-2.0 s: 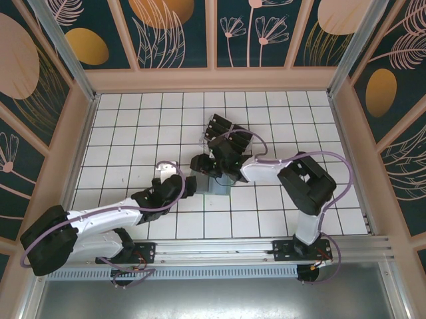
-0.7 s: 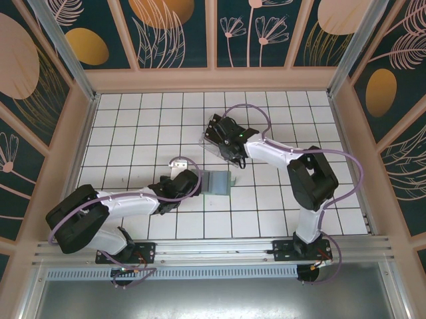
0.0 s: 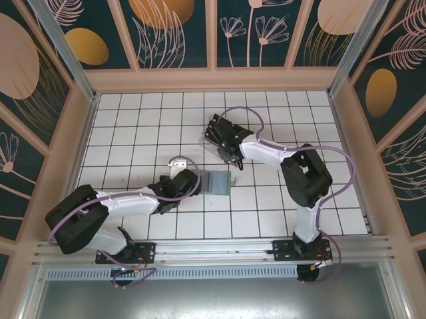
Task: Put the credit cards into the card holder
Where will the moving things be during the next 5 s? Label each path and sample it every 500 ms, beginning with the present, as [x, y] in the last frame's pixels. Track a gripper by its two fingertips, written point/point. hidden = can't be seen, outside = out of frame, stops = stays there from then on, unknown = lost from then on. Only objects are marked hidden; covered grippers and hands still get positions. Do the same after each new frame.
black credit card: hidden hidden hidden hidden [219, 175] [217, 176] [214, 176] [213, 176] [212, 177] stops
robot's right gripper: [231, 154]/[234, 152] [228, 153]/[230, 153] [228, 153]/[228, 153] [224, 141]/[224, 141] [221, 166]/[221, 166] [220, 176]/[220, 176] [218, 175]/[218, 175] [218, 175]/[218, 175] [217, 177]/[217, 177] stops

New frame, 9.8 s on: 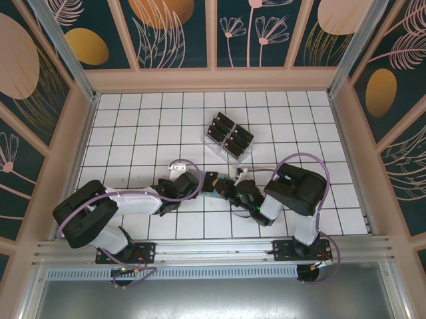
green card holder with clear sleeves: [207, 183] [207, 183] [207, 183] [207, 184] [206, 184] [208, 185] [215, 185] stops
robot's left gripper: [169, 181]/[192, 183] [169, 181]/[191, 183] [169, 181]/[191, 183] [169, 181]/[191, 183] [166, 176]/[190, 177] [161, 176]/[184, 176] [162, 178]/[185, 179] [166, 178]/[189, 179] stops
robot's right gripper: [215, 182]/[215, 182] [214, 183]/[214, 183] [214, 184]/[214, 184] [210, 183]/[210, 183] [207, 179]/[211, 183] [211, 180]/[216, 184] [218, 178]/[225, 181] [216, 176]/[220, 177] [217, 178]/[221, 179] [214, 179]/[218, 180] [210, 179]/[214, 180]

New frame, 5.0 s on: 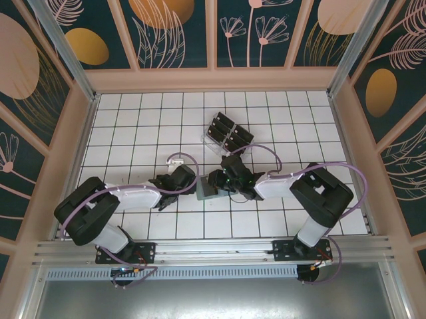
robot's right gripper: [210, 179]/[214, 180] [212, 180]/[216, 181] [212, 182]/[216, 183] [209, 183]/[213, 184] [207, 178]/[212, 179] [220, 175]/[228, 176] [223, 175]/[231, 176] [223, 177]/[231, 177] [222, 178]/[228, 178] stops

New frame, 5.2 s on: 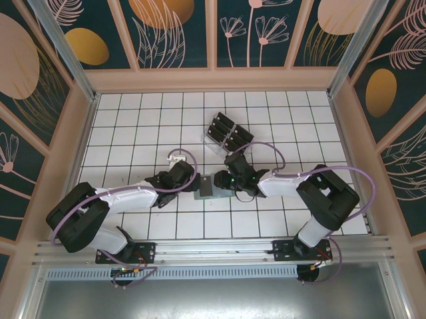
black credit card: [234, 148] [234, 148] [234, 148] [234, 148] [234, 148] [234, 148] [234, 148] hidden hidden hidden [222, 174]
robot's left gripper: [172, 175]/[194, 176] [171, 177]/[193, 177] [164, 176]/[187, 176] [165, 177]/[188, 177] [167, 176]/[190, 175] [168, 176]/[190, 176] [168, 176]/[191, 176] [168, 177]/[191, 176] [170, 175]/[193, 176] [177, 177]/[199, 180] [177, 182]/[199, 185]
robot's right gripper: [217, 180]/[223, 180] [210, 177]/[217, 179] [196, 176]/[203, 178] [217, 140]/[225, 140] [228, 141]/[235, 139] [229, 145]/[236, 143] [231, 146]/[234, 144] [231, 145]/[231, 145] [225, 138]/[225, 138] [223, 151]/[223, 151] [227, 173]/[227, 173]

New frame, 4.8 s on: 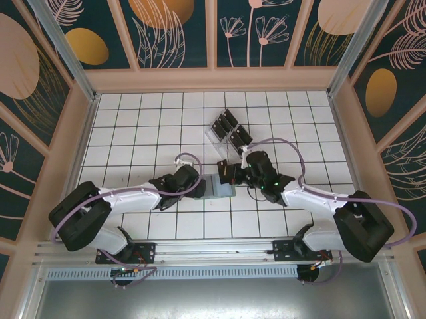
black credit card: [223, 172] [221, 177] [220, 179] [219, 180] [218, 182] stops
robot's right gripper: [226, 169]/[226, 169] [225, 175]/[225, 175] [223, 176]/[223, 176] [221, 177]/[221, 177] stops

